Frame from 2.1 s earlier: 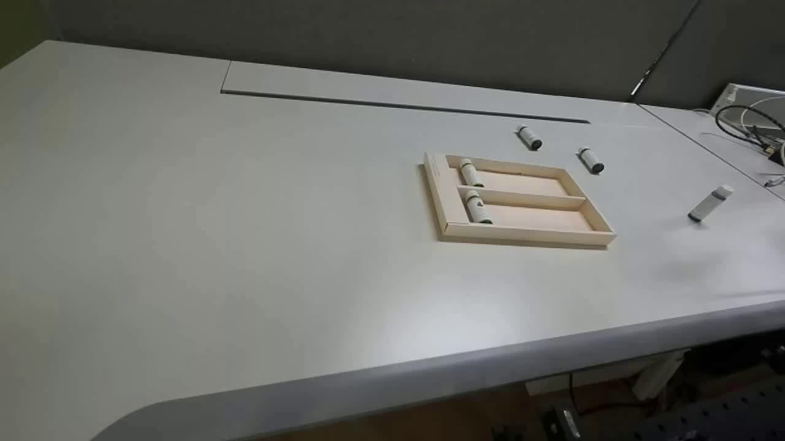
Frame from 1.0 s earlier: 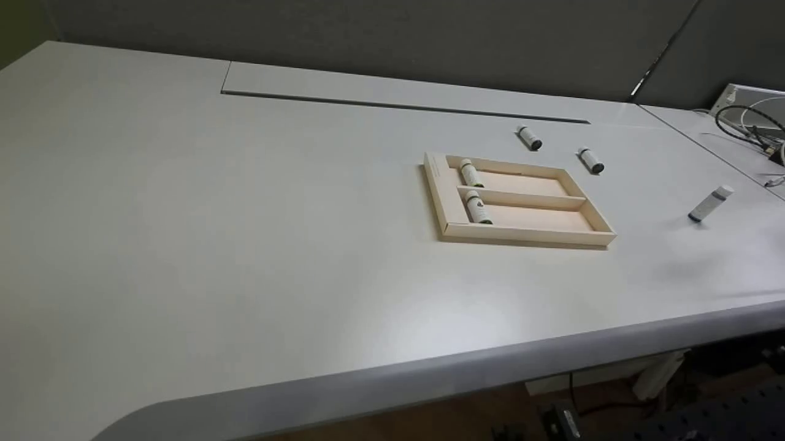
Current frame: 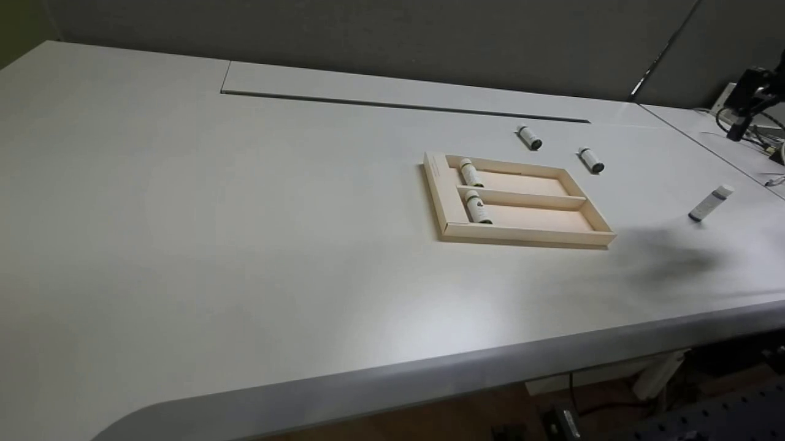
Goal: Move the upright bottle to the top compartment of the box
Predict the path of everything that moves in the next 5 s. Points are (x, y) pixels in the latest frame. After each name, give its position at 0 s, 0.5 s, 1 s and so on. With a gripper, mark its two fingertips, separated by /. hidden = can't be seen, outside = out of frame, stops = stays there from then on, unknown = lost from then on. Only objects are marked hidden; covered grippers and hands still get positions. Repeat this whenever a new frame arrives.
white bottle with blue band: (710, 203) (710, 203) (710, 203) (710, 203) (710, 203) (709, 203) (705, 202) (675, 169) (645, 136) (586, 105) (542, 141)
gripper: outside/(736, 138) (759, 164)/(702, 164) (745, 178)/(691, 168) (757, 187)/(702, 173) (762, 192)/(707, 178) (746, 193)/(695, 181) (718, 197)/(693, 191) (704, 193)/(689, 189) (653, 136)/(639, 130) (591, 101)/(576, 94) (546, 146)/(532, 141)

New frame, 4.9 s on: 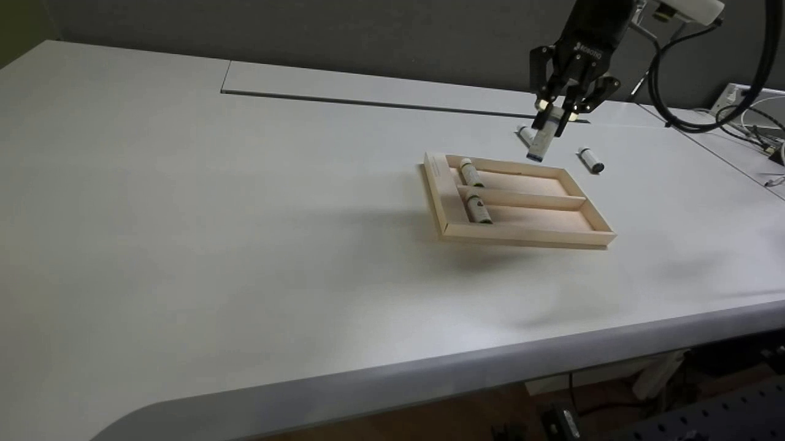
white bottle with blue band: (546, 135) (532, 159) (523, 165) (515, 170) (509, 170) (509, 170) (510, 171) (512, 172) stops
gripper: (552, 135)/(538, 130) (538, 160)/(524, 156) (528, 166)/(515, 162) (521, 171)/(508, 168) (522, 171)/(492, 166) (521, 166)/(488, 162) (520, 171)/(509, 170) (529, 172)/(516, 171) (548, 169)/(513, 165) (544, 169)/(508, 166) (529, 175)/(516, 173)

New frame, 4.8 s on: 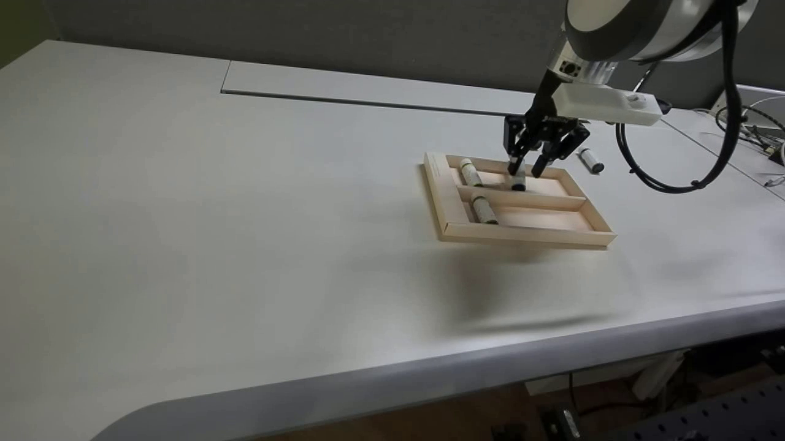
white bottle with blue band: (516, 174) (514, 176) (508, 179) (495, 181) (485, 179) (483, 179) (485, 180) (485, 180) (485, 180) (480, 179) (474, 178)
gripper: (535, 173)/(511, 171) (528, 175)/(515, 174) (516, 181)/(503, 178) (504, 182)/(491, 179) (497, 186)/(478, 182) (513, 169)/(472, 159) (540, 167)/(515, 161) (537, 179)/(536, 179) (522, 190)/(521, 190) (502, 190)/(501, 190) (488, 182)/(487, 182)

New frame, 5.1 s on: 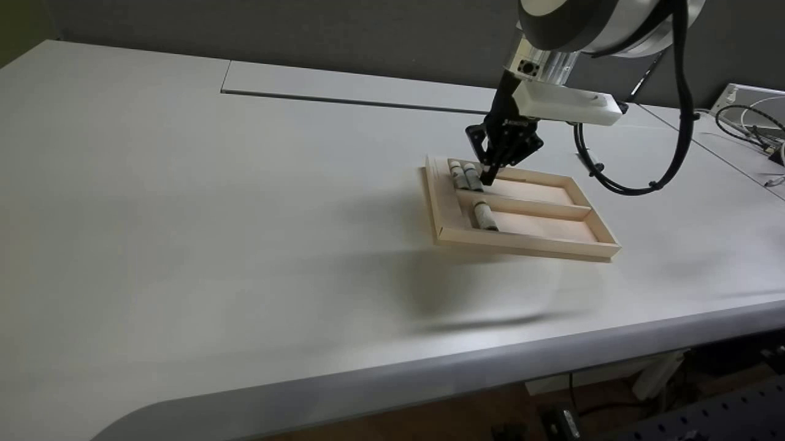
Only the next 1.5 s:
gripper: (485, 181)/(485, 181) (479, 184)/(478, 184) (474, 183)/(473, 183) (483, 146)/(479, 145)

